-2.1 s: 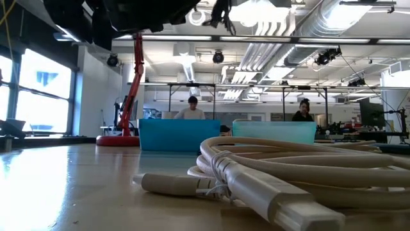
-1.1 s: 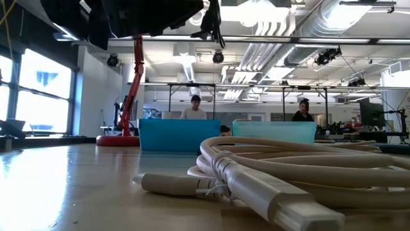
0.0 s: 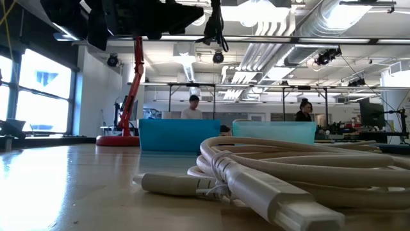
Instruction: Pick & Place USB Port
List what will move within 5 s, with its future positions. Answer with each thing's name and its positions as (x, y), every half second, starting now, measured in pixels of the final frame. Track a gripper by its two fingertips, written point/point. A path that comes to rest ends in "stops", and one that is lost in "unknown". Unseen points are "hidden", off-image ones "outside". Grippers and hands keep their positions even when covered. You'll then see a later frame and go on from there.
robot's left gripper: (201, 11)/(195, 11) (208, 35)/(207, 36) (208, 32)/(207, 34) (205, 35)/(201, 36) (202, 29)/(196, 31) (207, 35)/(204, 38) (205, 53)/(203, 55) (204, 57)/(201, 60) (207, 45)/(200, 44) (211, 10)/outside outside

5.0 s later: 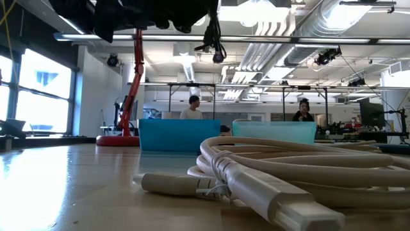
black coiled USB cable: (213, 27) (210, 28) (206, 26) (202, 40) (193, 67) (185, 84) (183, 87) (163, 107) (152, 118) stops
robot's left gripper: outside (217, 7)/(210, 3) (217, 16)/(212, 15) (214, 38)/(213, 39) (200, 72)/(199, 74) (196, 88)/(196, 89) (189, 93)/(188, 94) (187, 94)/(184, 100) (193, 89)/(188, 92) (205, 69)/(196, 70) (208, 56)/(198, 56)
robot's right gripper: outside outside outside outside outside outside outside (274, 2)/(279, 2) (280, 3)/(283, 5) (305, 22)/(310, 23) (321, 32)/(326, 32)

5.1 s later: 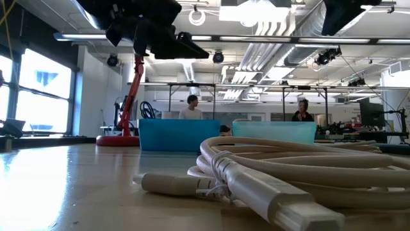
white coiled USB cable: (347, 149) (347, 149) (347, 149) (347, 149) (347, 149) (347, 149) (347, 149) (347, 149) (351, 148) (352, 140) (356, 107)
robot's left gripper: (207, 55)/(198, 56) (205, 57)/(194, 56) (205, 56)/(194, 55) (205, 56)/(194, 55) (202, 61)/(190, 59) (202, 62)/(190, 60) (202, 62)/(190, 60) (202, 62)/(190, 61) (200, 68)/(188, 66) (197, 71)/(185, 69) (194, 75)/(181, 73)
robot's right gripper: (325, 36)/(331, 36) (330, 82)/(334, 80) (347, 115)/(349, 114) (340, 120)/(344, 120) (350, 122)/(353, 121) (351, 127)/(356, 126) (356, 140)/(357, 136) (358, 154)/(358, 149) (360, 157)/(361, 157) (366, 150)/(366, 150) (357, 108)/(357, 107)

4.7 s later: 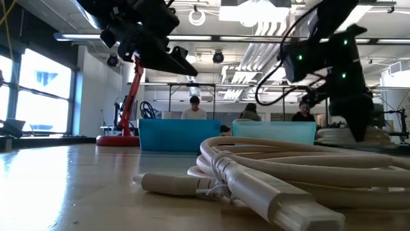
white coiled USB cable: (353, 137) (323, 98) (268, 95) (261, 118) (266, 134) stops
robot's left gripper: (195, 74)/(183, 72) (193, 80)/(181, 79) (190, 87)/(180, 89) (188, 87)/(179, 87) (184, 83)/(174, 83) (175, 93)/(164, 94) (176, 91)/(164, 91) (175, 87)/(159, 85) (174, 86)/(159, 80) (180, 67)/(161, 59) (176, 63)/(155, 53)
robot's right gripper: (364, 138)/(363, 137) (327, 93)/(327, 93) (262, 90)/(262, 90) (261, 119)/(261, 119) (262, 114)/(265, 113) (298, 41)/(296, 56) outside/(323, 12) outside/(399, 43) outside outside outside

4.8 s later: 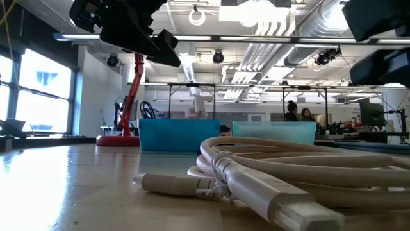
beige braided USB cable: (295, 178) (275, 175) (254, 171) (238, 168) stops
small black coiled cable: hidden hidden hidden (360, 4) hidden hidden hidden hidden hidden hidden (192, 64)
robot's left gripper: (177, 63)/(156, 54) (178, 61)/(157, 50) (183, 56)/(164, 44) (202, 26)/(185, 19) outside outside outside/(216, 2) outside outside (217, 1)/(215, 4) (202, 62)/(201, 66)
robot's right gripper: outside outside outside outside outside outside outside outside outside (245, 16)/(245, 9) (278, 24)/(281, 18)

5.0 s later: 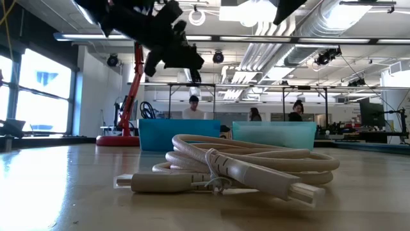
robot's left gripper: (202, 62)/(201, 66) (194, 90)/(193, 92) (195, 111)/(194, 114) (199, 100)/(196, 106) (200, 67)/(187, 68) (199, 66)/(172, 83) (198, 57)/(165, 69) (215, 86)/(172, 99) (236, 123)/(197, 142) (236, 138)/(198, 156) (226, 156)/(207, 165)
robot's right gripper: (278, 24)/(281, 18) (296, 47)/(299, 41) (289, 51)/(291, 45) (290, 52)/(292, 47) (290, 52)/(292, 46) (289, 52)/(291, 47) (291, 54)/(293, 50) (300, 56)/(302, 51) (307, 52)/(310, 47) stops

